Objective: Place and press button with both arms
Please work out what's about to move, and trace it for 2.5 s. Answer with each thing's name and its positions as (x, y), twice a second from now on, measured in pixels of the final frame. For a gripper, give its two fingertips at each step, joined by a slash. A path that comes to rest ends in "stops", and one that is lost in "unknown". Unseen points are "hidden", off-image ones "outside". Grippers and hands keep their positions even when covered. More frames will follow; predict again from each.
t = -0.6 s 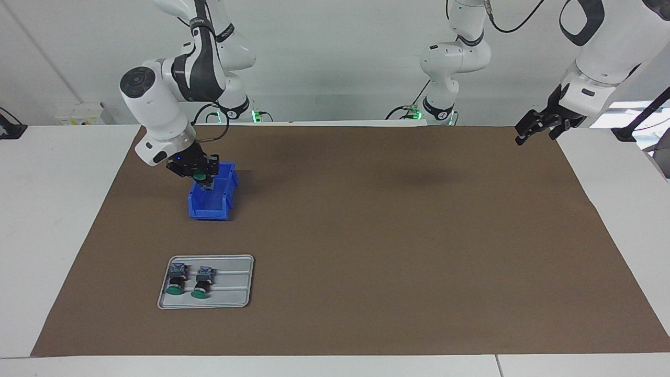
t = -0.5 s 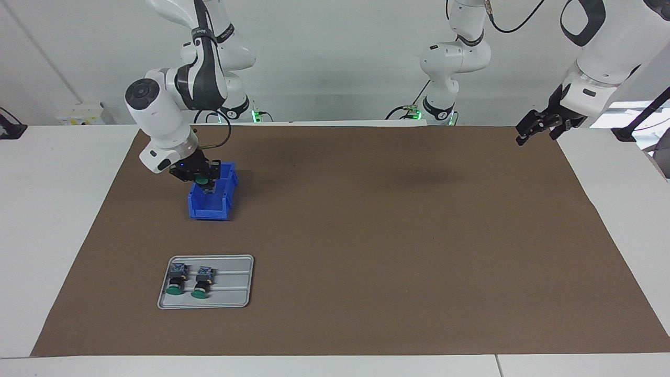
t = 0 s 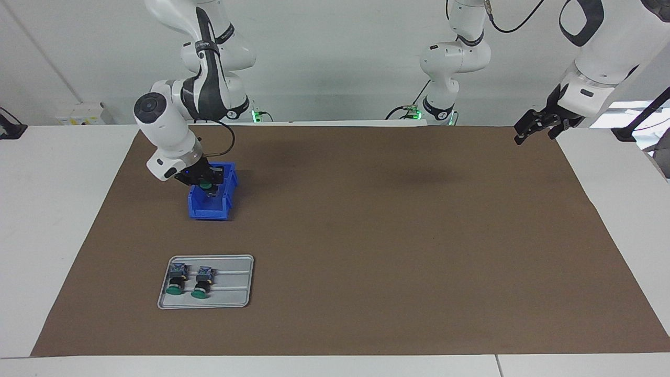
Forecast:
robot's right gripper: (206, 189)/(216, 188) (208, 192)/(218, 191) (206, 191)/(220, 191) (205, 191)/(220, 190) (177, 172)/(207, 170) (139, 124)/(177, 123)

